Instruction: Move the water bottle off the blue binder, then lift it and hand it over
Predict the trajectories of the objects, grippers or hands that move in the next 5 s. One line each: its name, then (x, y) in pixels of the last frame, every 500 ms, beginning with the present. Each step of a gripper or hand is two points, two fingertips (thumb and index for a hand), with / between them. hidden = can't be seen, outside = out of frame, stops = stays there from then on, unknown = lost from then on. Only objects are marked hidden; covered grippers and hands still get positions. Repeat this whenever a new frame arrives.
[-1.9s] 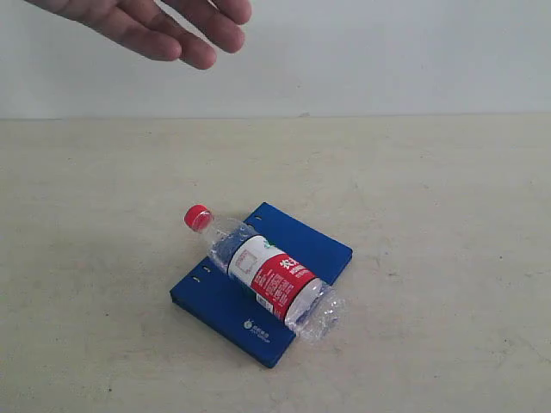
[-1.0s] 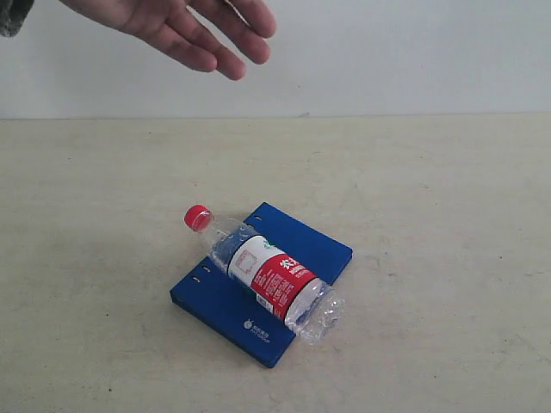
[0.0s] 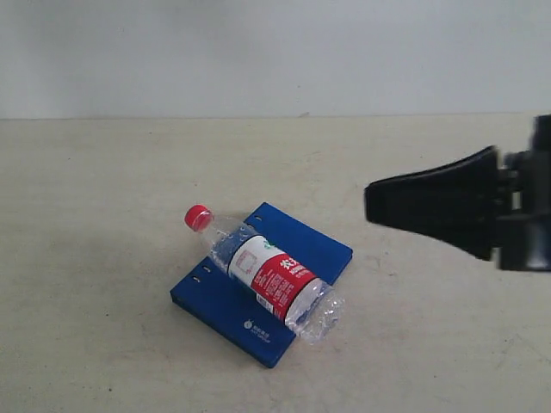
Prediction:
clear water bottle with red cap: (267, 274) (267, 274) (267, 274) (267, 274) (301, 269) (349, 171) hidden (408, 142) (410, 138) (396, 138) (384, 138)
human hand: outside outside outside outside (170, 26)/(189, 39) (137, 5)/(166, 15) (129, 0)/(163, 3) (141, 0)/(178, 1) (169, 1)/(195, 4) (156, 1)/(185, 3) (127, 0)/(157, 1)
robot's right gripper: (374, 191)/(374, 191) (196, 196)/(197, 195) (134, 225)/(172, 188) (170, 233)/(205, 200) (245, 242)/(268, 216) (316, 87)/(348, 78) (408, 86)/(442, 85) (382, 93)/(413, 89) (379, 92)/(414, 83) (399, 20)/(440, 11) outside

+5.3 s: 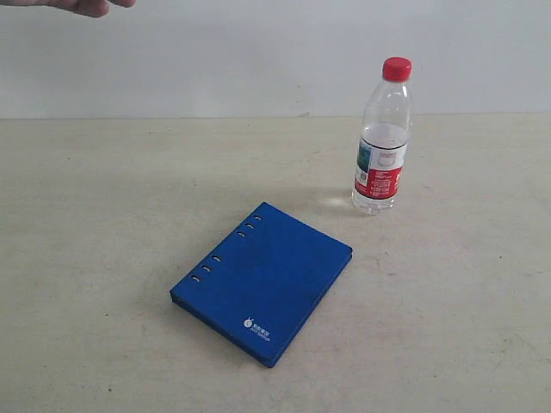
blue ring binder: (262, 282) (262, 282) (262, 282) (262, 282) (262, 282) (262, 282) (262, 282) (256, 277) (245, 269) (236, 271) (212, 279)
human hand: (103, 0)/(131, 2) outside outside outside outside (154, 0)/(181, 9) (164, 0)/(191, 8) (174, 0)/(202, 7) (178, 0)/(206, 5) (162, 0)/(191, 1) outside
robot's left gripper: outside outside outside outside outside/(32, 192) (139, 226)/(165, 209) (162, 259)/(185, 241) (172, 275)/(192, 261) (185, 265)/(200, 250) (171, 226)/(182, 210) (157, 228)/(170, 223)
robot's right gripper: outside outside (443, 369)/(473, 366) (362, 400)/(405, 396) (285, 333)/(323, 334) (306, 285)/(332, 310) (314, 275)/(343, 297) (272, 256)/(302, 273) (267, 260)/(294, 274) (279, 269)/(281, 270) (240, 276)/(240, 276)

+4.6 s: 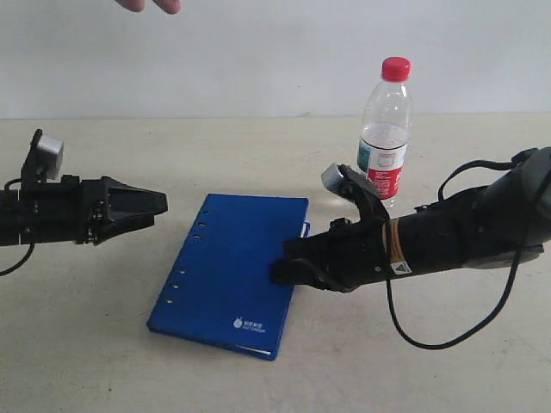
blue ring binder: (232, 273) (207, 281) (209, 272) (212, 263) (206, 232) (186, 166) (167, 100) (163, 90) (176, 103) (182, 112) (142, 62)
human hand: (155, 0)/(185, 0) outside outside outside (133, 0)/(159, 3) outside outside outside (162, 2)/(121, 39) (120, 51)/(129, 106) (52, 22)/(90, 93)
robot's left gripper: (156, 217)/(169, 203) (163, 234)/(173, 229) (195, 256)/(204, 254) (200, 254)/(206, 252) (165, 225)/(172, 230) outside/(3, 103) outside outside outside stops
robot's right gripper: (275, 278)/(276, 278) (240, 277)/(241, 277) (265, 289)/(266, 289) (256, 296)/(287, 289) (317, 238)/(320, 237) (351, 235)/(352, 235) (362, 258)/(363, 257) (368, 234)/(368, 233) outside outside outside

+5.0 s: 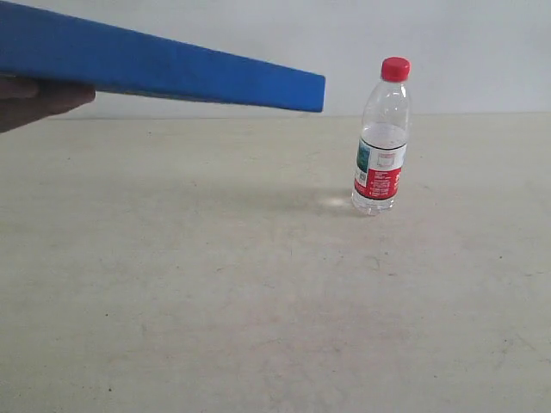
blue ring binder: (142, 62) (121, 151) (136, 112) (127, 138) (120, 153) (129, 144) (146, 193) (141, 155) (138, 114) (139, 106) (159, 119)
human hand: (52, 22)/(90, 93) (6, 89)/(22, 159) (48, 44)/(73, 125) (27, 68)/(44, 146) (14, 86)/(28, 162) (39, 88)/(66, 167) (66, 124)/(78, 215) (56, 79)/(65, 170) (47, 36)/(57, 125) (45, 26)/(53, 118) (72, 40)/(86, 129)
robot's right gripper: outside (541, 275)/(541, 275) outside outside outside outside outside stops

